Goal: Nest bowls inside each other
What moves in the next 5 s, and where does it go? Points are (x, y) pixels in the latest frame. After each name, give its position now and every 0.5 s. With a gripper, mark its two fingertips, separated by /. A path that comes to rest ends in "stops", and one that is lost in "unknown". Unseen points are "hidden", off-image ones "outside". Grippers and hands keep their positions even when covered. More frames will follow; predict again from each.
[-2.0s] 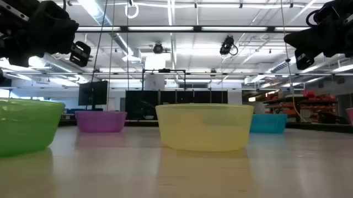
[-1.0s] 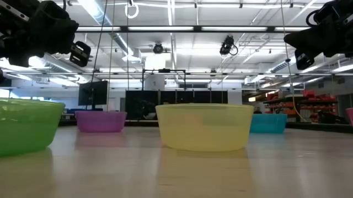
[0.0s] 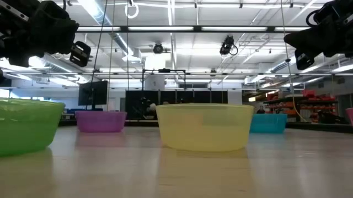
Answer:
robot's left gripper: (77, 26)/(74, 24) (77, 26)/(74, 24) (77, 25)/(75, 24) (90, 10)/(88, 8) (102, 19)/(101, 18) (100, 9)/(99, 7) (104, 15)/(103, 14) (116, 21)/(116, 19) (114, 47)/(115, 45) (115, 68)/(117, 65) (107, 79)/(109, 77)
robot's right gripper: (286, 39)/(284, 40) (286, 39)/(284, 40) (286, 39)/(284, 40) (285, 31)/(284, 33) outside outside (286, 3)/(285, 5) (292, 18)/(293, 20) (303, 29)/(305, 33) (301, 50)/(306, 53) (270, 75)/(275, 77)

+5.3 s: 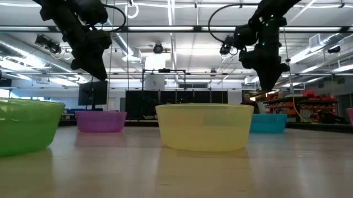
blue plastic bowl: (265, 123) (265, 123) (263, 123) (262, 123) (250, 103) (273, 52) (307, 21) (343, 18) (347, 56) (349, 78) (350, 97)
robot's left gripper: (104, 80)/(106, 78) (103, 81)/(105, 79) (103, 81)/(106, 79) (104, 81)/(105, 79) (104, 81)/(105, 79) (95, 85)/(96, 83) (95, 85)/(96, 83) (95, 85)/(96, 83) (92, 86)/(94, 84) (92, 86)/(94, 84) (89, 91)/(91, 90)
robot's right gripper: (263, 89)/(268, 90) (273, 111)/(278, 113) (267, 121)/(273, 123) (270, 129)/(271, 129) (258, 107)/(259, 107) (269, 62)/(269, 62) (327, 32)/(327, 32) outside outside outside outside

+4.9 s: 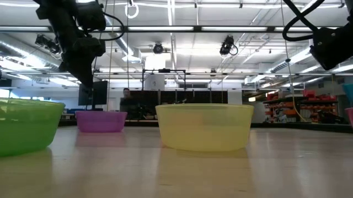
blue plastic bowl: (350, 95) (350, 105) (350, 112) stops
purple plastic bowl: (101, 122) (101, 122) (101, 122) (101, 122) (107, 119) (131, 91) (162, 58) (172, 72) (176, 89) (179, 106) (180, 112)
robot's left gripper: (90, 88)/(92, 87) (84, 108)/(86, 107) (93, 111)/(96, 109) (87, 125)/(91, 125) (97, 128)/(98, 128) (124, 101)/(124, 101) (157, 58)/(157, 58) (167, 94)/(167, 94) (174, 108)/(174, 108) (173, 116)/(173, 116) (171, 116)/(173, 116)

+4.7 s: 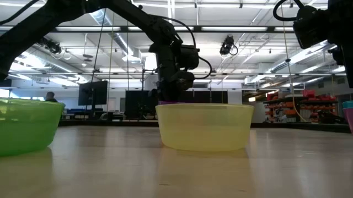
purple plastic bowl: (181, 112) (180, 112) (178, 119) stops
green plastic bowl: (20, 127) (20, 127) (20, 127) (20, 127) (20, 127) (20, 127) (20, 127) (20, 127) (21, 127) (22, 127) (42, 126)
robot's left gripper: (172, 116)/(173, 116) (168, 117)/(171, 116) (171, 102)/(177, 99) (156, 78)/(160, 75) (151, 36)/(154, 28) outside (8, 19)/(7, 16) outside outside (2, 120)/(5, 115) (30, 120)/(33, 118)
robot's right gripper: outside outside (352, 81)/outside (346, 75)/(348, 83) (342, 74)/(342, 83) (337, 69)/(337, 79) (329, 61)/(330, 72) (318, 54)/(320, 67) (316, 53)/(318, 65) (314, 53)/(317, 66) (280, 57)/(284, 68)

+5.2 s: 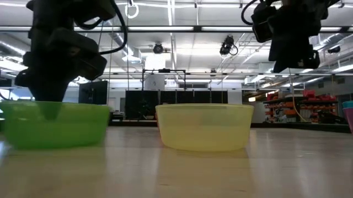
green plastic bowl: (55, 125) (104, 102) (140, 79) (165, 79) (176, 98) (177, 111) (178, 117) stops
yellow plastic bowl: (205, 127) (205, 127) (205, 127) (205, 127) (205, 127) (205, 127) (205, 127) (205, 127) (205, 127) (207, 125) (216, 113)
robot's left gripper: (49, 120)/(50, 119) (92, 105)/(92, 105) (133, 73)/(133, 73) (154, 80)/(154, 80) (164, 102)/(165, 102) (164, 107)/(165, 106) (161, 105)/(165, 103) (146, 87)/(149, 85) (139, 85)/(142, 84) stops
robot's right gripper: (271, 61)/(276, 71) (245, 77)/(250, 86) (235, 88)/(239, 96) (243, 89)/(247, 97) (254, 81)/(257, 90) (252, 80)/(256, 90) (249, 79)/(252, 89) (224, 85)/(229, 93) (224, 98)/(230, 106) (226, 121)/(231, 127) (228, 126)/(230, 128)

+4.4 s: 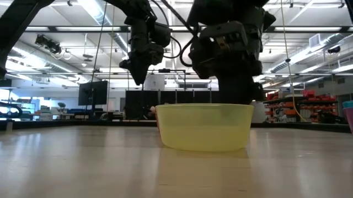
yellow plastic bowl: (205, 127) (214, 115) (224, 103) (273, 39) (336, 31) (344, 78) (348, 96) (349, 102) (348, 106) (348, 109) (348, 109)
robot's left gripper: (139, 85)/(142, 84) (139, 85)/(142, 84) (141, 85)/(144, 84) (143, 85)/(147, 84) (146, 85)/(150, 84) (147, 85)/(150, 84) (148, 85)/(152, 83) (149, 85)/(153, 83) (156, 86)/(160, 84) (163, 100)/(167, 98) (165, 113)/(169, 112)
robot's right gripper: (225, 114)/(230, 121) (227, 125)/(231, 128) (231, 118)/(231, 119) (270, 61)/(270, 61) outside outside outside outside outside outside outside

